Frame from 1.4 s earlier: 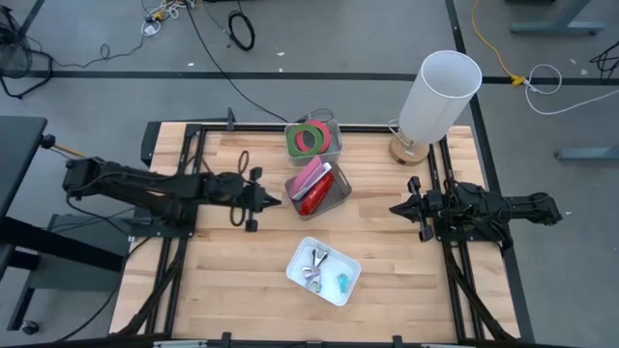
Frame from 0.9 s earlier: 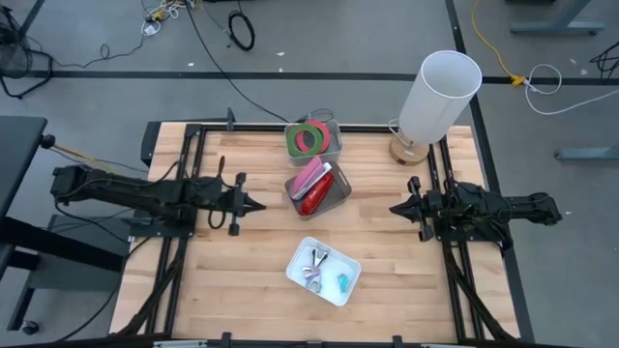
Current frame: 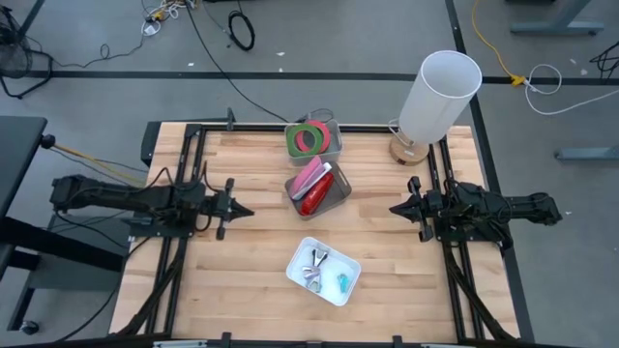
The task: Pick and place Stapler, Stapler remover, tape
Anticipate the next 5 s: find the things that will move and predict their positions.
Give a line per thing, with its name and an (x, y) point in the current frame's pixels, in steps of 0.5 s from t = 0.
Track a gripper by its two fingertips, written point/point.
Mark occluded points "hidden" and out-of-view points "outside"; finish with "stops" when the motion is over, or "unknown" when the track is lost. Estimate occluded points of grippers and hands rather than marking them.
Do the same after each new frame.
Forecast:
robot's left gripper: (254, 214)/(254, 214) (249, 219)/(249, 219) (245, 215)/(245, 215) (241, 212)/(241, 212) stops

